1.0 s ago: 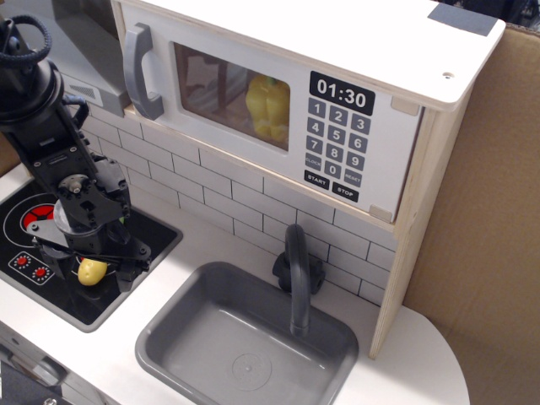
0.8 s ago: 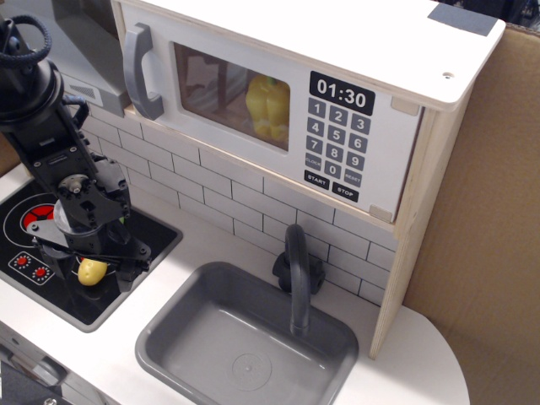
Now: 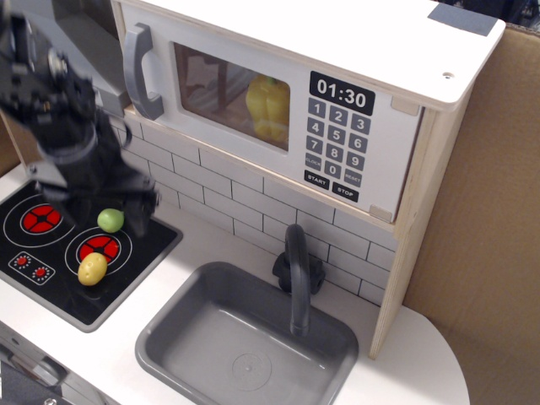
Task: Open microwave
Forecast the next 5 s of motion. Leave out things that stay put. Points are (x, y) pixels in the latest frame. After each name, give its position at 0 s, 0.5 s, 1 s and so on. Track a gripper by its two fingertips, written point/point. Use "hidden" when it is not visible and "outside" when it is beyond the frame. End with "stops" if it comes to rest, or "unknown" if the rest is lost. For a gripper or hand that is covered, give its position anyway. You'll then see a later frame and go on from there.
white microwave door with gray handle: (263, 111) (263, 111) (263, 111) (263, 111) (263, 111) (261, 114) (247, 132) (235, 144) (235, 144) (232, 151) (229, 157)
black robot gripper: (78, 224)/(140, 235) (90, 170)/(151, 181) (93, 116)/(151, 125) (105, 104)/(146, 111) (114, 97)/(141, 103) (109, 108)/(128, 113) (76, 148)/(108, 156) (63, 147)/(121, 154) (85, 31)/(149, 11) (92, 86)/(158, 81) (99, 142)/(166, 151)

